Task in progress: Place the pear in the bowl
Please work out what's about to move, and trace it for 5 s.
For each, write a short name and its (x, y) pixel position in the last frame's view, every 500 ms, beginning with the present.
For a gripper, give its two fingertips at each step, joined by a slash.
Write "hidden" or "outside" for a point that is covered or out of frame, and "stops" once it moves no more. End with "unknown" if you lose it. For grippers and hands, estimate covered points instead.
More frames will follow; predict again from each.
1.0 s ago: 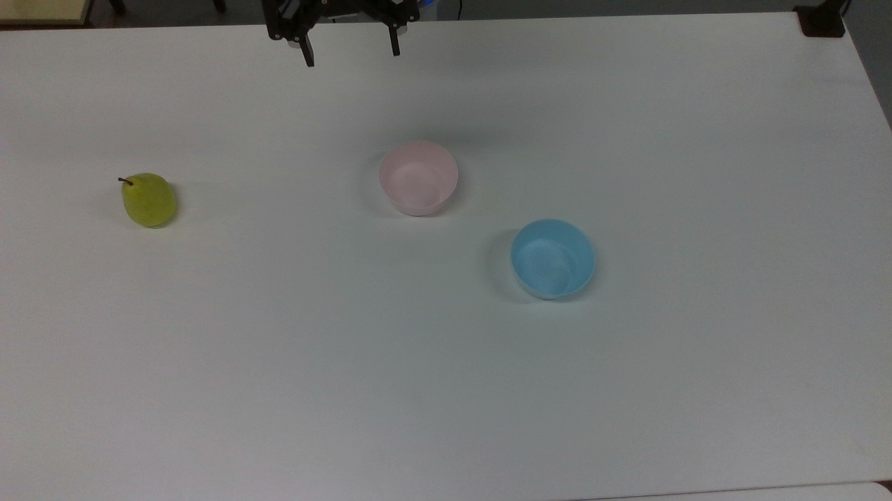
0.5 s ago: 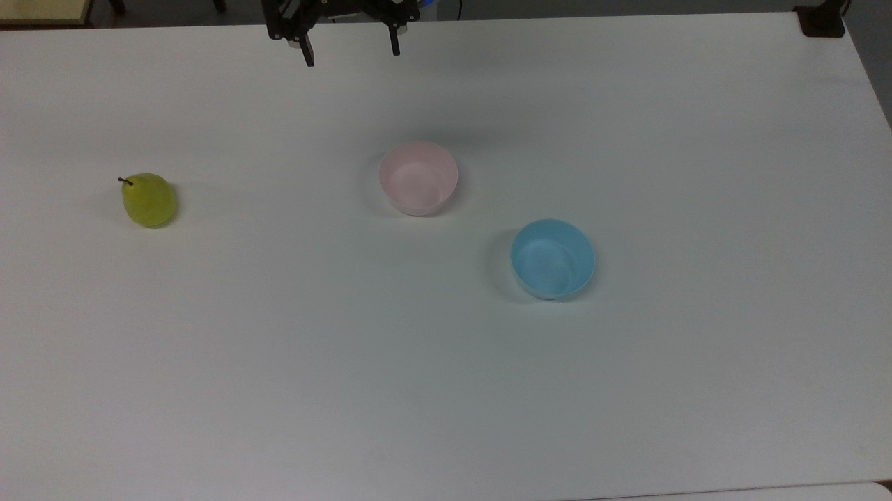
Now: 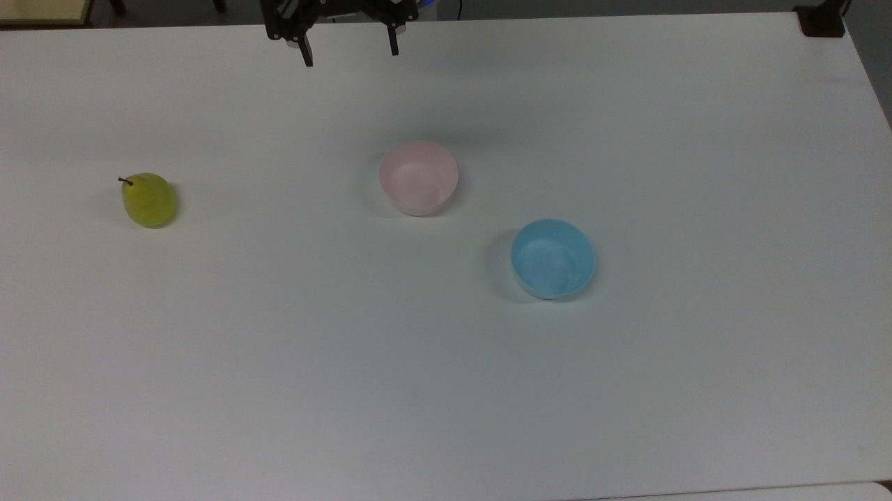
green pear: (149, 200) (149, 200) (149, 200) (149, 200) (150, 202) (144, 188) (171, 129) (233, 84) (340, 92) (394, 136) (409, 172)
black robot gripper: (309, 65)/(394, 54) (231, 61)/(317, 45) (113, 92)/(197, 81) (101, 157)/(176, 148) (117, 197)/(182, 189) (115, 191)/(172, 185) (141, 133)/(203, 128) (202, 90)/(267, 83) (310, 100)/(371, 90) (368, 142)/(420, 131) (385, 175)/(432, 165)

